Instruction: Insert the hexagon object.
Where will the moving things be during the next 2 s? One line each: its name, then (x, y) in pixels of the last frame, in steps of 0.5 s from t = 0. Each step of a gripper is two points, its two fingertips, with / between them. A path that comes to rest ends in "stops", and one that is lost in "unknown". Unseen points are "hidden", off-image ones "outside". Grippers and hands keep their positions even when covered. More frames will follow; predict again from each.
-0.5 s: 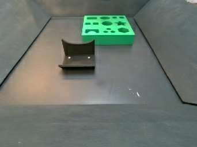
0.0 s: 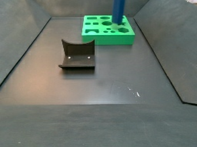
blue hexagonal peg: (119, 10) (125, 15) (127, 15) (124, 16) (124, 18)
robot gripper: outside (119, 2)/(133, 2) (122, 4)/(136, 4) (118, 9)/(132, 9) (118, 14)/(131, 14)

